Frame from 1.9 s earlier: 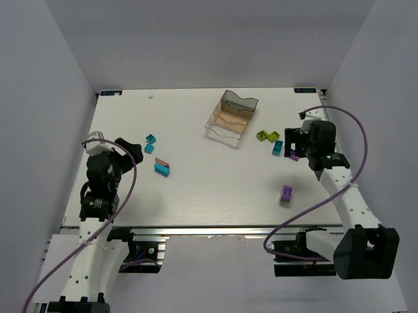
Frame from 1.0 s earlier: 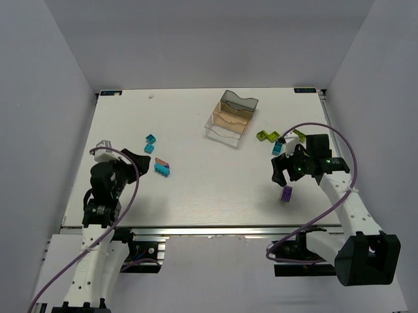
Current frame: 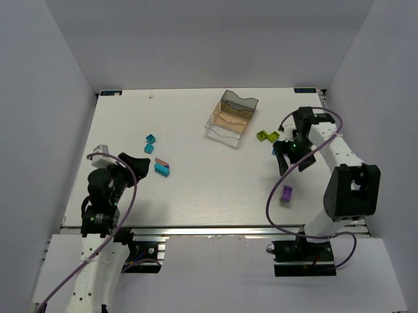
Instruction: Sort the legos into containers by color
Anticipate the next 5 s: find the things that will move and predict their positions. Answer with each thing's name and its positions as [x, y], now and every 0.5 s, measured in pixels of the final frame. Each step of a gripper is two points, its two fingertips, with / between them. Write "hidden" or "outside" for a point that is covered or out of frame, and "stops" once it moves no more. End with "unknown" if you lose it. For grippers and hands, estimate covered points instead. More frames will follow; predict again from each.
rounded purple lego: [287, 193] [287, 193] [287, 193] [288, 193] [267, 171] [242, 158] [230, 156] [227, 157] [227, 161] stops
small green lego: [283, 197] [283, 197] [283, 197] [284, 197] [261, 173] [234, 159] [222, 157] [219, 158] [218, 162] [218, 166] [215, 167]
robot's left gripper: [136, 166]/[148, 159] [138, 168]/[150, 160] [138, 167]/[150, 160] [138, 167]/[150, 160] [161, 163]/[165, 160] [198, 167]/[204, 166] [211, 166]/[219, 169] [212, 165]/[221, 169] [210, 161]/[220, 165] [216, 162]/[222, 165] [217, 163]/[221, 166]
robot's right gripper: [281, 175]/[299, 171] [282, 199]/[299, 194] [280, 197]/[296, 192] [284, 196]/[291, 194] [265, 165]/[269, 161] [235, 160]/[235, 156] [228, 158]/[228, 154] [226, 157]/[226, 153] [226, 161]/[225, 156] [225, 168]/[223, 163] [225, 168]/[223, 163]

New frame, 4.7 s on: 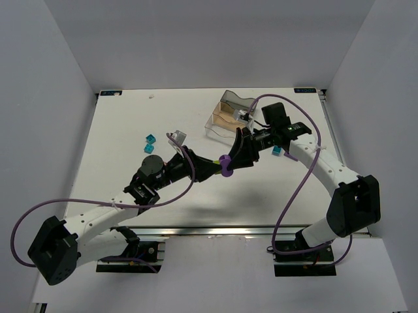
rounded purple lego: [226, 166] [227, 161] [227, 156] [234, 126] [232, 125] [228, 133] stops
small green lego: [217, 167] [213, 167] [209, 168] [204, 164] [205, 159] [211, 146] [214, 131] hidden hidden [227, 117] [228, 118]
robot's left gripper: [217, 163]/[222, 166] [217, 164]/[220, 166] [215, 164]/[219, 166] [207, 162]/[212, 165] [200, 159]/[206, 159] [200, 156]/[206, 156] [208, 141]/[215, 141] [219, 115]/[226, 113] [228, 105]/[234, 105] [226, 106]/[232, 105] [223, 104]/[232, 103]
robot's right gripper: [225, 168]/[223, 163] [225, 168]/[223, 164] [225, 166]/[223, 162] [226, 156]/[227, 152] [233, 125]/[239, 121] [231, 122]/[236, 118] [226, 129]/[237, 122] [250, 119]/[252, 117] [251, 136]/[251, 136] [256, 136]/[258, 135] [256, 136]/[267, 127]

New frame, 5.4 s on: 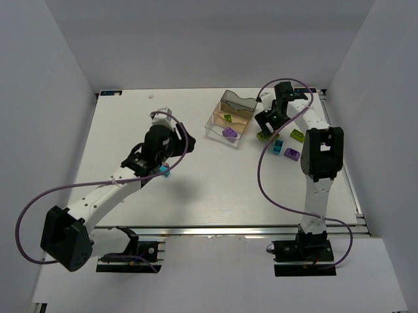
small green lego: [274, 136] [274, 136] hidden hidden [240, 110] [239, 118] [235, 122] stops
robot's left gripper: [179, 142]/[194, 139] [171, 153]/[185, 148] [170, 154]/[184, 149] [170, 156]/[184, 151] [171, 157]/[184, 151] [171, 157]/[184, 151] [173, 158]/[186, 152] [173, 159]/[186, 154] [174, 161]/[186, 155] [172, 163]/[185, 158] [172, 164]/[185, 159]
robot's right gripper: [266, 137]/[279, 128] [267, 143]/[279, 134] [270, 141]/[279, 135] [271, 137]/[278, 131] [250, 116]/[257, 113] [235, 113]/[243, 110] [236, 114]/[246, 110] [249, 115]/[260, 109] [289, 130]/[301, 121] [298, 139]/[308, 129] [298, 138]/[305, 131]

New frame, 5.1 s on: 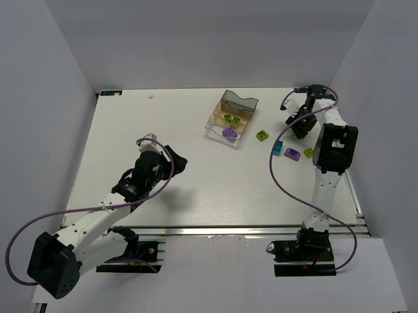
long green lego: [298, 136] [293, 129] [265, 110] [240, 107] [238, 114] [239, 116] [239, 116] hidden [239, 116] stops
robot's left gripper: [173, 165]/[186, 160] [173, 164]/[186, 159] [173, 164]/[186, 159] [173, 163]/[185, 158] [182, 164]/[195, 160] [205, 151]/[206, 151] [243, 130]/[252, 133] [255, 127]/[268, 133] [259, 123]/[271, 129] [259, 132]/[268, 139] [256, 132]/[266, 141]
robot's right gripper: [298, 138]/[304, 131] [298, 136]/[301, 132] [258, 113]/[262, 108] [238, 113]/[242, 108] [238, 116]/[243, 109] [252, 107]/[252, 107] [289, 123]/[303, 118] [295, 130]/[309, 125] [294, 132]/[306, 129] stops

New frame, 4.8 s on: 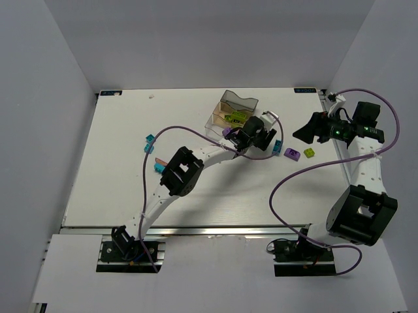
small green lego: hidden hidden hidden [260, 104] [227, 101] [222, 111] [226, 114] stops
robot's left gripper: [257, 132]/[268, 140] [257, 132]/[266, 140] [261, 135]/[266, 139] [259, 114]/[266, 117] [217, 100]/[223, 97] [221, 113]/[226, 109] [219, 112]/[228, 106] [209, 106]/[209, 106] [167, 142]/[180, 137] [156, 154]/[170, 148] [155, 155]/[168, 148]
robot's right gripper: [293, 133]/[305, 130] [293, 133]/[305, 130] [293, 135]/[304, 132] [299, 134]/[300, 133] [299, 134]/[300, 133] [299, 136]/[302, 135] [295, 138]/[305, 136] [306, 143]/[322, 140] [308, 151]/[322, 146] [305, 157]/[316, 153] [308, 153]/[313, 151]

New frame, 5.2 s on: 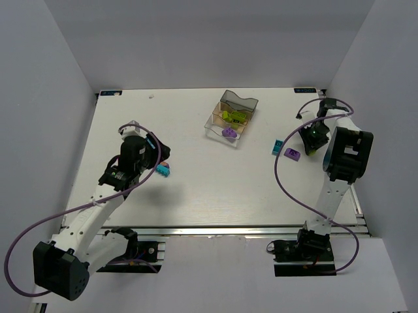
small green lego: [311, 152] hidden hidden [242, 119] stops
rectangular purple lego: [292, 154] [292, 154] [292, 154] [292, 154] [292, 154] [292, 154] [292, 154] [292, 154] [292, 153] [291, 143] [287, 124]
robot's left gripper: [155, 155]/[168, 148] [155, 158]/[168, 150] [149, 163]/[162, 155] [147, 172]/[160, 163] [149, 176]/[163, 164] [153, 179]/[166, 168] stops
robot's right gripper: [307, 153]/[313, 151] [278, 118]/[283, 114] [237, 114]/[241, 110] [237, 118]/[242, 113] [236, 122]/[247, 111] [249, 119]/[253, 114] [291, 149]/[302, 138] [292, 159]/[300, 148] [292, 157]/[297, 150] [292, 154]/[295, 149] [260, 120]/[263, 115]

